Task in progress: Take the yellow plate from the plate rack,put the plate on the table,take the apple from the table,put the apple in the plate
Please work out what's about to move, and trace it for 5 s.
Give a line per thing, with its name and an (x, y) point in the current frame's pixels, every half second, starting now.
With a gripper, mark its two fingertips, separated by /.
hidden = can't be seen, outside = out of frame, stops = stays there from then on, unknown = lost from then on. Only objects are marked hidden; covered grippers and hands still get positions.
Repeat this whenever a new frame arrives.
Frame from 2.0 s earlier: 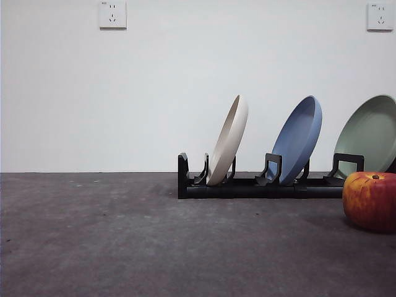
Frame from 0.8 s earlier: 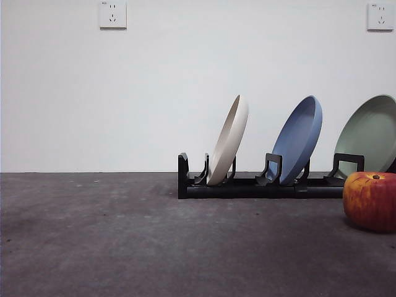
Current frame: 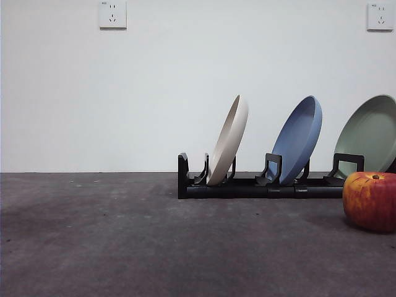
cream plate: (228, 140) (228, 140) (228, 140) (228, 140) (228, 140) (228, 140) (228, 140) (228, 140) (228, 140) (227, 140) (216, 100)
left gripper: outside outside outside outside outside (195, 49)/(229, 21) (218, 109)/(250, 92) (231, 116)/(253, 106) (240, 113)/(252, 111) (239, 113)/(248, 112) (237, 107)/(245, 106)

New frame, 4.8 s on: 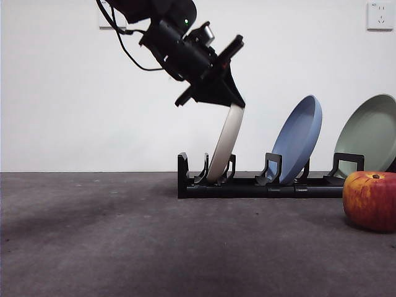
cream plate: (226, 137) (203, 54) (184, 16) (181, 109) (179, 204) (179, 225) stops
left gripper: (237, 107)/(245, 106) outside outside (186, 165)/(187, 178) (180, 216)/(180, 231) (195, 240)/(186, 273) (215, 134)/(195, 161) outside outside outside outside
right gripper: outside outside outside outside (394, 12)/(395, 22) (394, 16)/(395, 25) (393, 22)/(395, 32) (386, 55)/(395, 64) (351, 133)/(395, 137) (343, 197)/(395, 195) (342, 203)/(395, 197)

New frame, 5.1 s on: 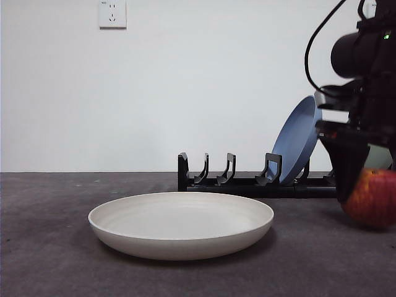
red apple: (372, 197) (248, 66) (195, 167) (187, 198) (187, 200) (185, 200) stops
right gripper: (342, 202)/(395, 196) (220, 65)/(271, 72) (164, 171)/(223, 166) (154, 206)/(216, 193) (153, 210)/(217, 198) (158, 145)/(223, 150) (182, 66)/(247, 83) (257, 0)/(316, 2) outside outside outside

